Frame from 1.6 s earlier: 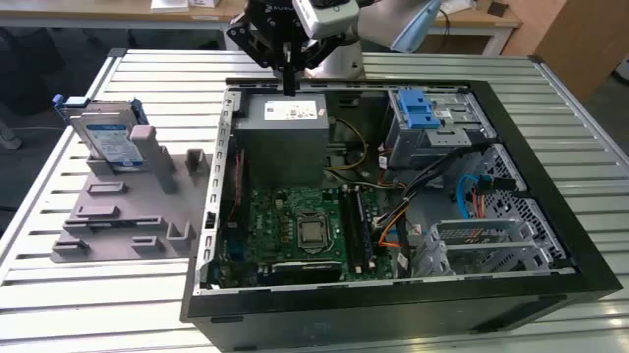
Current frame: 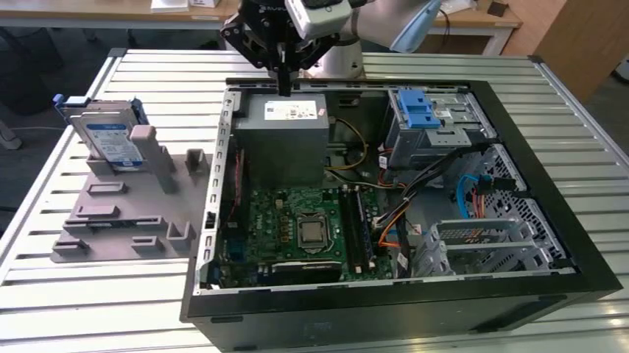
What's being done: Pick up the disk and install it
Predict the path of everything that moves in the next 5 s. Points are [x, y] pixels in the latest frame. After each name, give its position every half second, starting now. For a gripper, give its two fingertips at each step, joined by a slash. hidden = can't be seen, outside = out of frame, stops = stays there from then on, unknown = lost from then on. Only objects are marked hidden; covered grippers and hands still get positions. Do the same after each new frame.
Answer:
gripper: [288, 95]/[287, 95] [283, 95]/[283, 95] [278, 96]/[278, 96] [274, 96]/[273, 96] [270, 96]/[270, 96] [267, 96]/[267, 96] [264, 97]/[264, 97] [261, 97]/[260, 97] [258, 97]/[257, 97] [255, 98]/[254, 98] [251, 98]/[251, 98]

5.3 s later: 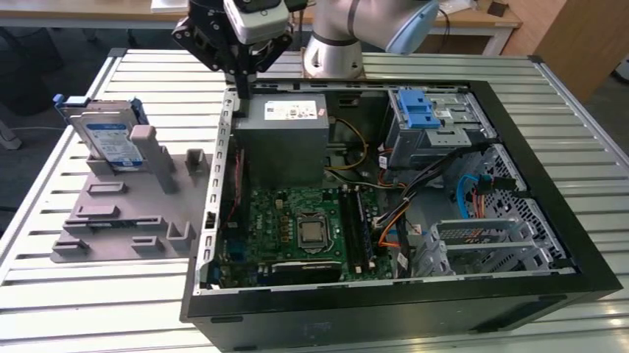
gripper: [249, 98]/[249, 98] [247, 98]/[246, 98] [244, 99]/[243, 99] [241, 99]/[241, 99] [239, 99]/[238, 99] [237, 99]/[236, 99] [234, 100]/[234, 100] [232, 100]/[231, 100] [229, 100]/[229, 100] [226, 101]/[226, 101] [223, 101]/[222, 101]

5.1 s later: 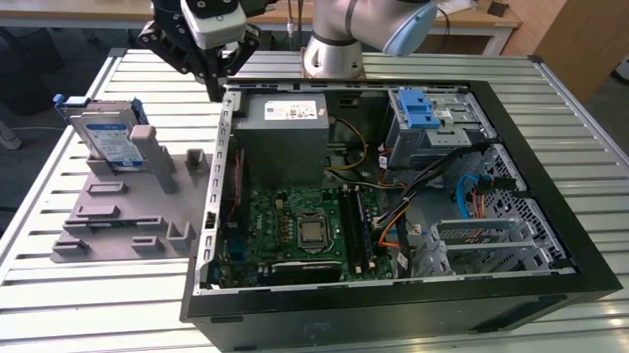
gripper: [222, 101]/[222, 101] [219, 101]/[219, 101] [216, 102]/[216, 102] [213, 102]/[212, 102] [208, 102]/[207, 102] [203, 103]/[203, 103] [199, 103]/[199, 103] [196, 103]/[195, 103] [192, 104]/[191, 104] [188, 104]/[188, 104] [184, 105]/[184, 104]

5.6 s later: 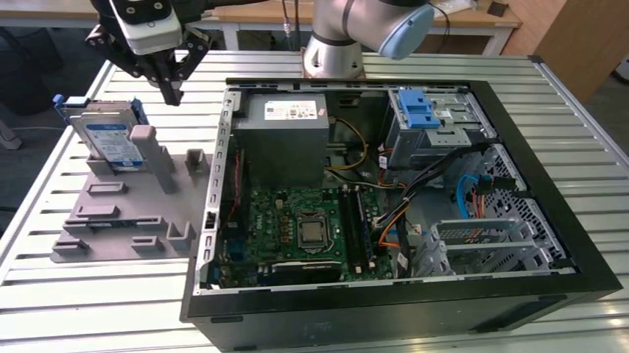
gripper: [180, 105]/[179, 105] [176, 105]/[175, 105] [172, 106]/[171, 106] [167, 106]/[167, 106] [163, 106]/[163, 106] [160, 106]/[159, 106] [156, 107]/[156, 107] [153, 107]/[152, 107] [149, 108]/[149, 108] [147, 108]/[146, 108] [143, 108]/[143, 108]

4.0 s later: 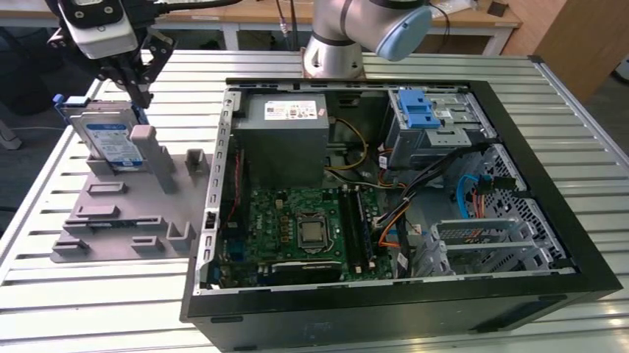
gripper: [149, 108]/[149, 108] [147, 108]/[146, 108] [143, 108]/[143, 108] [140, 109]/[140, 109] [136, 109]/[136, 109] [133, 110]/[132, 110] [129, 110]/[129, 110] [125, 110]/[125, 110] [120, 111]/[120, 111] [112, 111]/[112, 111] [107, 109]/[107, 109]

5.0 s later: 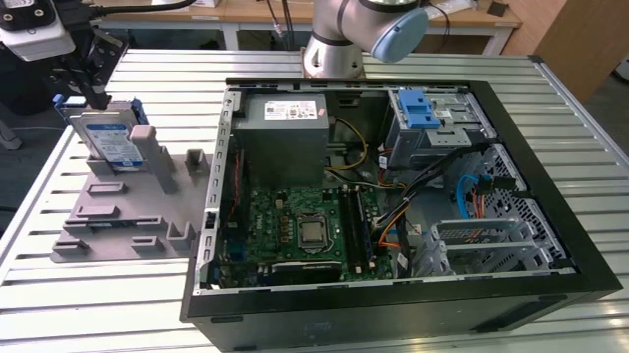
gripper: [107, 109]/[107, 109] [103, 108]/[103, 108] [99, 108]/[98, 108] [96, 107]/[95, 107] [94, 106]/[93, 106] [92, 105]/[91, 105] [88, 105]/[87, 105] [87, 103]/[87, 103] [86, 100]/[86, 100] [83, 98]/[82, 98] [79, 98]/[78, 98]

